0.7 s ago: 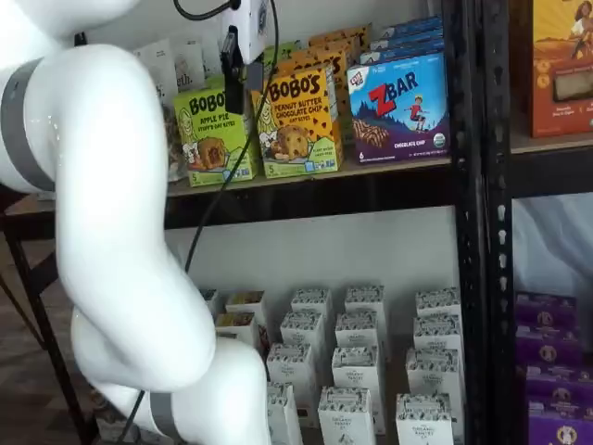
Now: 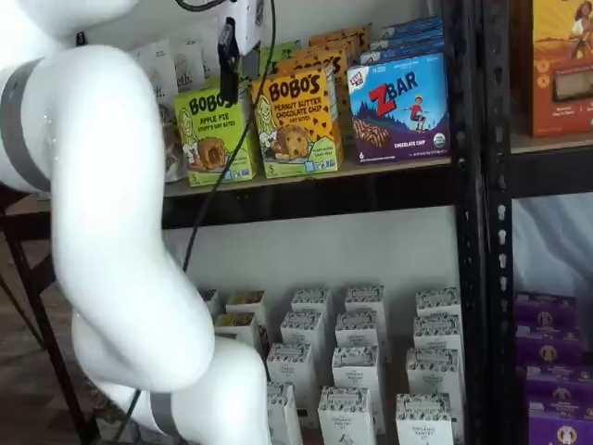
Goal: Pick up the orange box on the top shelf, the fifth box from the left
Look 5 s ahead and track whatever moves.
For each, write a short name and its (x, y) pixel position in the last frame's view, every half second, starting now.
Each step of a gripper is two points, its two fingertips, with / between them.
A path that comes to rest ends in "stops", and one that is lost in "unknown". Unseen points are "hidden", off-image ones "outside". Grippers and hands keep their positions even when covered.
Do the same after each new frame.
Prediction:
gripper: (230, 97)/(249, 74) (239, 94)/(257, 63) (255, 93)/(271, 62) (268, 98)/(283, 67) (272, 104)/(286, 76) (266, 93)/(281, 64) (271, 90)/(286, 59) (277, 98)/(291, 68) (278, 104)/(290, 77) (279, 108)/(292, 83) (282, 108)/(294, 85)

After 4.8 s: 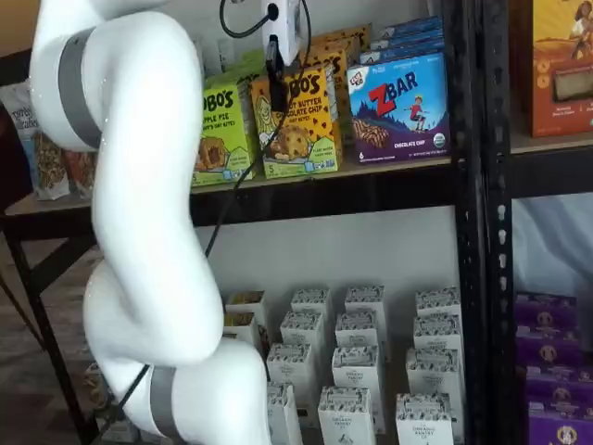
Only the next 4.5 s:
orange Bobo's peanut butter chocolate chip box: (297, 121) (297, 121) (296, 121) (296, 121) (295, 121) (295, 121) (292, 121) (289, 121) (282, 121) (275, 123)
gripper: (281, 108)/(293, 84) (282, 111)/(294, 89) (283, 113)/(294, 92) (283, 113)/(292, 96) (283, 112)/(292, 95) (284, 111)/(291, 97) (284, 110)/(289, 101) (282, 109)/(287, 101) (272, 108)/(278, 100) (262, 107)/(268, 98)

